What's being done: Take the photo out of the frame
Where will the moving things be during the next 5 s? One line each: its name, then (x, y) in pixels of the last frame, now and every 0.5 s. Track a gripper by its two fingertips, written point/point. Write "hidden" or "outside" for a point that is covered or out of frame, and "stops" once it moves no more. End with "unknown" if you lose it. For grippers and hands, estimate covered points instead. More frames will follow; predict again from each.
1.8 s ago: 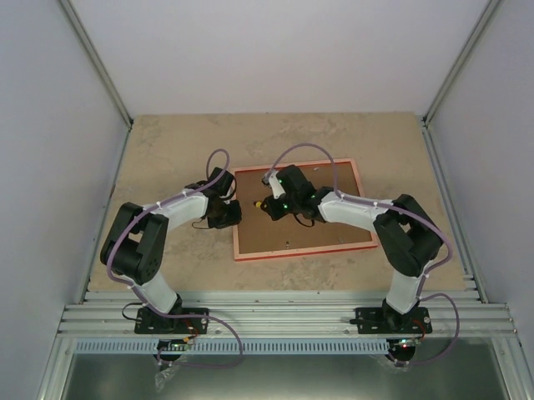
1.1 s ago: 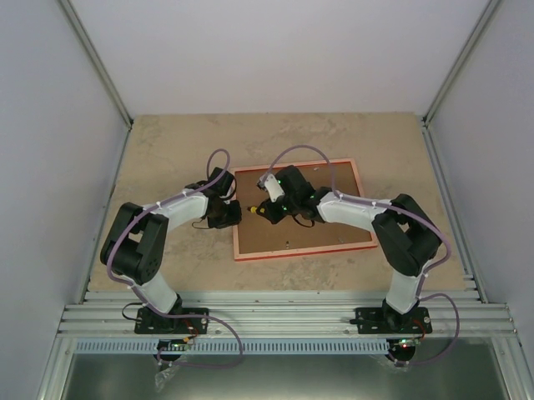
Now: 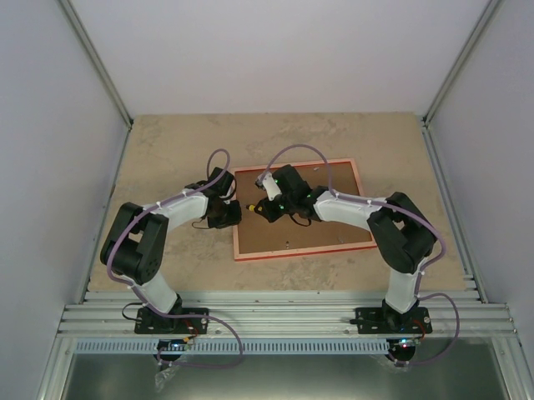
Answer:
yellow screwdriver: (254, 208) (254, 211) (253, 213) (253, 213) (254, 212) (257, 204) (259, 207) (260, 206) (258, 207) (257, 208) (262, 200)
robot's right gripper: (256, 210)/(259, 208) (256, 212)/(259, 210) (256, 215)/(259, 213) (256, 215)/(260, 213) (257, 213)/(261, 213) (258, 205)/(262, 205) (262, 209)/(266, 207) (261, 207)/(264, 204) (261, 210)/(264, 207) (260, 208)/(263, 205) (269, 196)/(273, 193)

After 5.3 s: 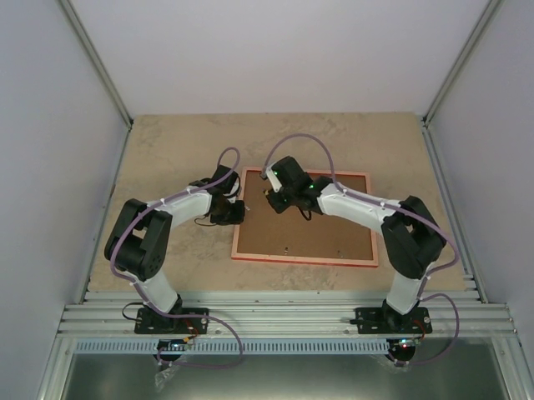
yellow screwdriver: (268, 193) (288, 185) (297, 176) (284, 174) (272, 172) (262, 171) (246, 173) (200, 191) (179, 197) stops
robot's left gripper: (237, 221)/(242, 220) (233, 218)/(242, 217) (234, 199)/(254, 191) (258, 169)/(270, 154) (275, 167)/(281, 157) (276, 168)/(278, 164) (235, 161)/(239, 159) (189, 188)/(193, 186) (171, 195)/(175, 193) (166, 194)/(178, 190) (176, 190)/(196, 183)
robot's right gripper: (271, 196)/(275, 193) (294, 190)/(299, 188) (303, 181)/(308, 179) (286, 178)/(290, 176) (281, 175)/(285, 174) (279, 176)/(284, 174) (289, 179)/(301, 175) (303, 182)/(325, 177) (308, 185)/(333, 181) (309, 185)/(335, 181) (310, 190)/(336, 186)

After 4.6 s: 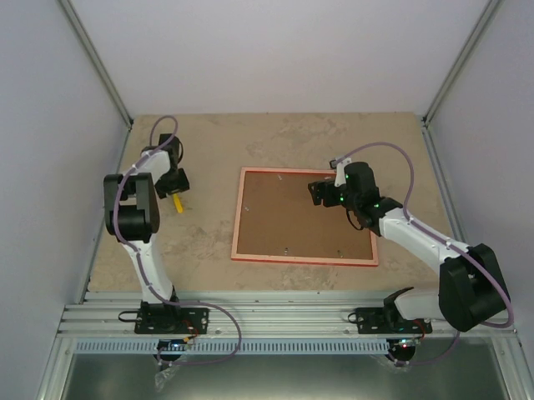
red picture frame: (305, 214) (305, 214) (305, 214) (305, 214) (305, 210) (303, 200) (285, 183) (284, 180) (285, 180) stops
brown backing board: (305, 214) (305, 214) (305, 214) (305, 214) (305, 210) (303, 200) (285, 183) (284, 180) (285, 180) stops
robot's left gripper: (166, 196)/(180, 191) (194, 197)/(215, 191) (224, 226)/(243, 223) (233, 230)/(245, 228) (236, 229)/(242, 227) (234, 215)/(239, 214) (221, 203)/(226, 202) (220, 200)/(225, 200) (220, 198)/(225, 197) (220, 197)/(225, 197) (220, 192)/(225, 191)
robot's right gripper: (310, 186)/(335, 182) (309, 192)/(336, 188) (301, 201)/(327, 196) (291, 213)/(317, 205) (286, 216)/(311, 206) (282, 214)/(306, 200) (273, 229)/(292, 207) (274, 235)/(288, 208) (279, 229)/(289, 205) (278, 216)/(284, 200) (280, 210)/(281, 205)

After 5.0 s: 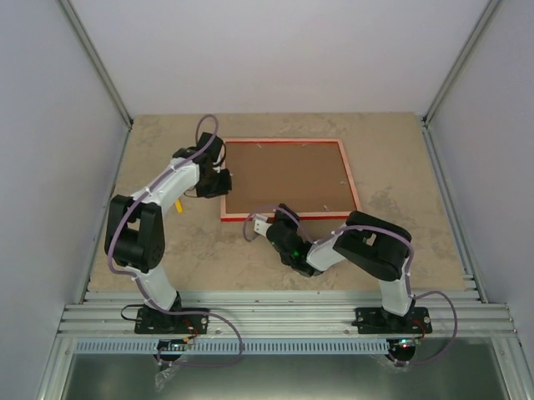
red picture frame: (287, 177) (286, 173) (273, 164) (267, 151) (273, 141) (281, 159) (270, 179) (250, 199) (239, 215) stops
landscape photo with white border: hidden hidden hidden hidden (273, 139) (280, 158) (269, 178) (248, 198) (237, 216) (236, 219) (239, 220)
brown backing board: (287, 177) (286, 173) (273, 164) hidden hidden hidden hidden hidden hidden hidden hidden
robot's left gripper: (220, 193)/(225, 191) (206, 174)/(221, 168) (161, 152)/(188, 136) (147, 156)/(177, 138) (150, 155)/(179, 137) (167, 165)/(195, 149) (178, 183)/(204, 168) (176, 186)/(203, 171) (174, 196)/(202, 182) (174, 204)/(201, 190) (173, 208)/(201, 194)
robot's right gripper: (280, 210)/(281, 205) (279, 204)/(280, 198) (268, 183)/(270, 177) (266, 166)/(271, 159) (279, 148)/(286, 144) (308, 156)/(313, 158) (304, 172)/(307, 175) (285, 190)/(288, 194) (276, 205)/(278, 208) (276, 210)/(279, 213) (279, 208)/(284, 213)

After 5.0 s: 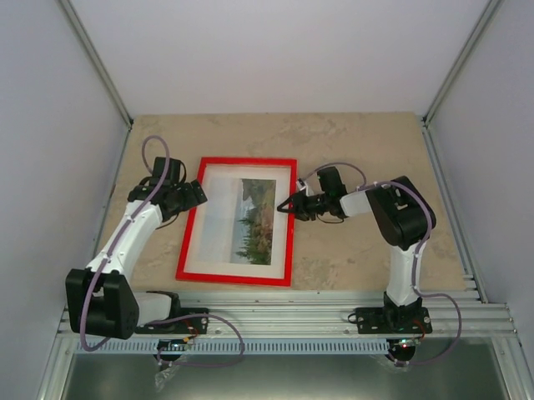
red picture frame: (240, 218) (244, 217) (244, 217) (244, 217) (244, 217) (244, 217) (244, 216) (244, 216) (247, 223) (248, 220) (258, 210)
robot's left gripper: (173, 208)/(201, 194) (171, 209)/(199, 196) (171, 215)/(199, 205) (172, 221)/(200, 213) (175, 223)/(200, 215) (178, 223)/(199, 217) (182, 222)/(199, 218) (182, 222)/(199, 217) (178, 220)/(197, 214) (187, 221)/(198, 216) (198, 213)/(204, 211)
robot's right gripper: (279, 209)/(284, 213) (283, 205)/(295, 209) (292, 209)/(309, 211) (283, 213)/(300, 211) (288, 214)/(298, 212) (286, 211)/(296, 210) (288, 206)/(296, 205) (287, 203)/(295, 203) (288, 207)/(295, 206) (290, 206)/(297, 205) (297, 197)/(304, 197)

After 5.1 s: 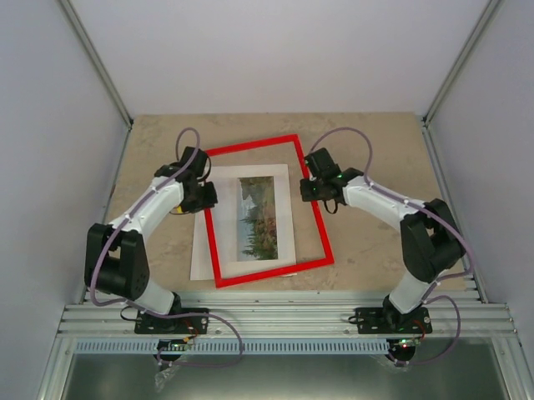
red picture frame: (261, 208) (309, 198) (343, 200) (358, 202) (367, 210) stops
robot's left gripper: (205, 206)/(211, 204) (252, 202)/(258, 199) (287, 200)/(293, 198) (301, 200)/(307, 197) (313, 199)/(324, 194) (302, 195)/(319, 186) (238, 187)/(258, 174) (185, 216)/(206, 197) (180, 234)/(200, 213) (187, 237)/(206, 216) (190, 235)/(208, 215)
robot's right gripper: (305, 190)/(312, 189) (349, 178)/(356, 177) (382, 183)/(389, 182) (394, 186)/(402, 185) (399, 184)/(419, 183) (378, 168)/(400, 168) (314, 187)/(338, 182) (304, 212)/(329, 205) (313, 215)/(339, 206) (269, 241)/(286, 216) (260, 281)/(265, 250)

